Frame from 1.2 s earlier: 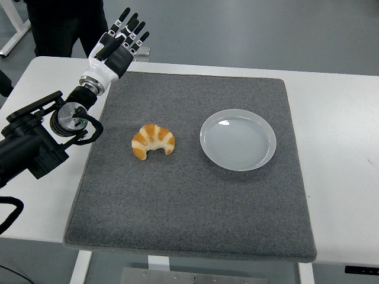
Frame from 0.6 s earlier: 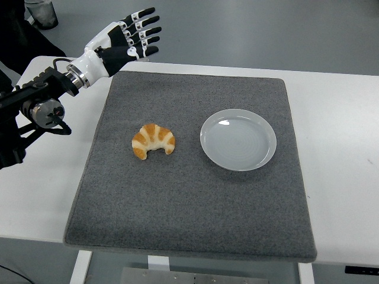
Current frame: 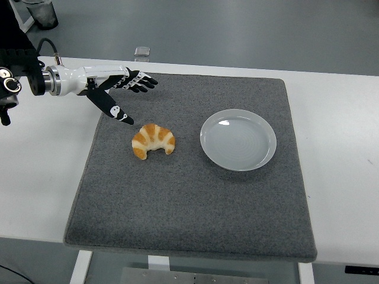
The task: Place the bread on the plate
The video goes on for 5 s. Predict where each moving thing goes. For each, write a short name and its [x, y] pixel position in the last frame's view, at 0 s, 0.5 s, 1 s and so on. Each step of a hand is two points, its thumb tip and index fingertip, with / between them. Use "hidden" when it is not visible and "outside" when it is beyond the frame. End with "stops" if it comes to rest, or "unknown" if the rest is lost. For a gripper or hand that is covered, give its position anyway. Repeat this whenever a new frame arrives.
croissant: [153, 140] [153, 140] [153, 140] [153, 140] [150, 141] [149, 133] [158, 104] [168, 58] [219, 94] [228, 123] [228, 136]
black and white robot hand: [133, 123]/[158, 83] [138, 142]/[164, 106] [145, 152]/[172, 119] [148, 154]/[173, 126] [151, 151]/[171, 134] [154, 139]/[170, 128] [162, 111]/[179, 97] [172, 65]/[192, 49] [223, 103]/[245, 89] [231, 131]/[251, 121] [231, 143]/[250, 134]

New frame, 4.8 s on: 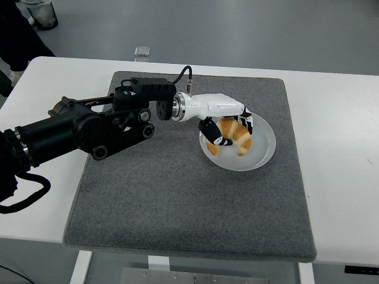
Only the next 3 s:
black and white robot hand: [232, 143]/[251, 133] [229, 144]/[248, 135] [225, 145]/[245, 133] [222, 147]/[254, 119] [247, 77]/[265, 23] [197, 31]/[189, 0] [140, 17]/[129, 0]

